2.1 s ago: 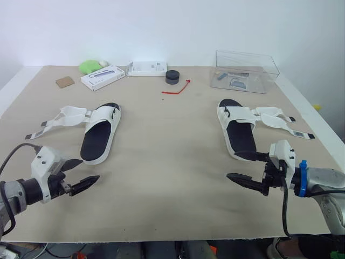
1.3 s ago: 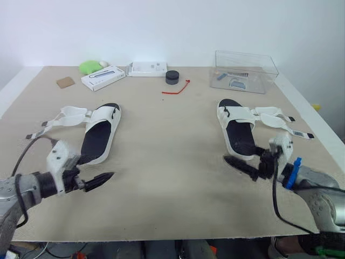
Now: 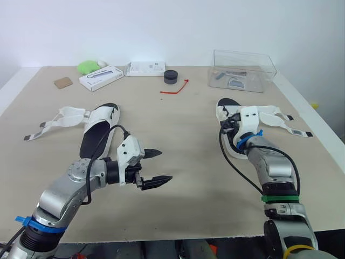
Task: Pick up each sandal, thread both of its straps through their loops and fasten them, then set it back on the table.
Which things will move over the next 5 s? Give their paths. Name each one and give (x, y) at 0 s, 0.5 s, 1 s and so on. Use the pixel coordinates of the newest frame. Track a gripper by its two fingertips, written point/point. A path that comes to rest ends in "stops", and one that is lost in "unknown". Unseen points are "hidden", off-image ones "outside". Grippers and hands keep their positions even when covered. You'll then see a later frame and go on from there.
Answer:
white and black sandal: (239, 127) (203, 141) (192, 157) (188, 167) stops
left gripper: (162, 153)/(173, 177) (145, 151)/(155, 176) (142, 155)/(150, 180) (142, 157)/(150, 183) (143, 156)/(150, 183) (144, 156)/(151, 181) (149, 160)/(154, 169) (154, 168)/(157, 171) (153, 170)/(156, 172) stops
right gripper: (226, 122)/(221, 124) (202, 147)/(199, 150) (197, 169)/(193, 172) (195, 180)/(192, 184) (194, 180)/(190, 183) (209, 168)/(207, 200) (200, 146)/(200, 160) (188, 138)/(184, 134) (181, 128)/(176, 117) (176, 126)/(170, 118) (173, 122)/(169, 119)

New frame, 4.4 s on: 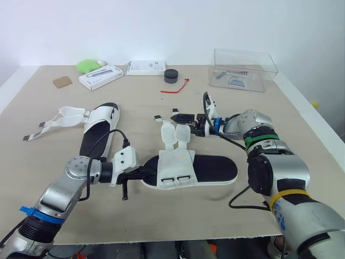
white and black sandal: (187, 166) (187, 166) (187, 165) (187, 164) (185, 162) (184, 160) (183, 160) (181, 159) (181, 159) (182, 162) (190, 170)
right gripper: (176, 126)/(170, 118) (174, 123)/(169, 118) (172, 120)/(168, 119) (170, 119)/(167, 121) (173, 130)/(171, 129) (176, 139)/(175, 137) (178, 145)/(177, 142) (180, 144)/(179, 142) (180, 146)/(178, 144) (174, 151)/(172, 149) (185, 183)/(179, 149)

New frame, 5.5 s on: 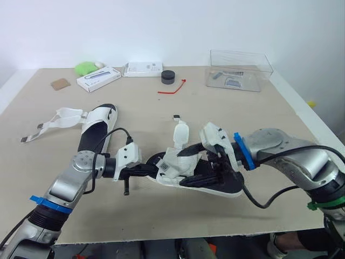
right gripper: (177, 155)/(179, 183) (178, 160)/(179, 187) (178, 165)/(179, 190) (171, 162)/(168, 187) (168, 158)/(162, 177) (167, 161)/(165, 165) (169, 149)/(167, 155) (176, 161)/(171, 158) (182, 171)/(176, 166) (186, 178)/(187, 198) (186, 178)/(186, 203)

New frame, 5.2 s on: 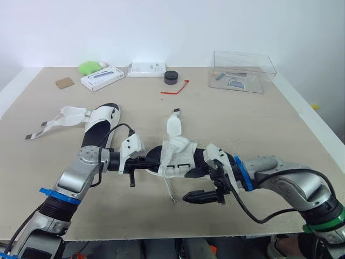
white and black sandal: (188, 160) (186, 155) (186, 155) (187, 154) (187, 154) (188, 153) (189, 154) (190, 155) (191, 156) (192, 158) (194, 161)
right gripper: (184, 176)/(183, 199) (178, 175)/(176, 197) (171, 183)/(167, 203) (170, 185)/(164, 197) (169, 183)/(166, 181) (176, 150)/(173, 147) (179, 153)/(176, 151) (181, 155)/(178, 154) (182, 156)/(180, 154) (184, 157)/(181, 156) (185, 161)/(182, 160)

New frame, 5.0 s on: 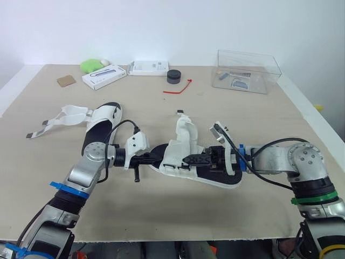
white and black sandal: (194, 161) (195, 163) (196, 165) (196, 165) (197, 166) (198, 166) (198, 168) (198, 169) stops
right gripper: (185, 161)/(182, 160) (181, 163)/(178, 161) (178, 168)/(176, 168) (180, 164)/(177, 164) (182, 158)/(179, 157) (185, 155)/(183, 154) (187, 157)/(184, 156) (184, 158)/(181, 157) (181, 159)/(178, 158) stops

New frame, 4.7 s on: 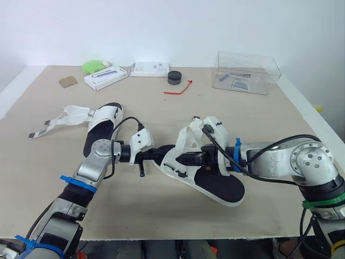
white and black sandal: (197, 169) (197, 172) (197, 172) (193, 164) (189, 157) (186, 151) (188, 149) (189, 150) (191, 153) stops
left gripper: (163, 155)/(166, 155) (163, 154)/(167, 154) (163, 153)/(167, 153) (159, 153)/(162, 153) (155, 153)/(158, 153) (152, 153)/(155, 153) (153, 153)/(156, 153) (153, 153)/(156, 153) (155, 152)/(158, 152) stops
right gripper: (178, 160)/(175, 159) (181, 161)/(178, 160) (175, 170)/(172, 170) (178, 170)/(175, 170) (181, 169)/(178, 169) (184, 163)/(181, 163) (181, 142)/(177, 141) (180, 144)/(176, 144) (178, 149)/(176, 149) (178, 148)/(176, 148) (181, 154)/(178, 153)

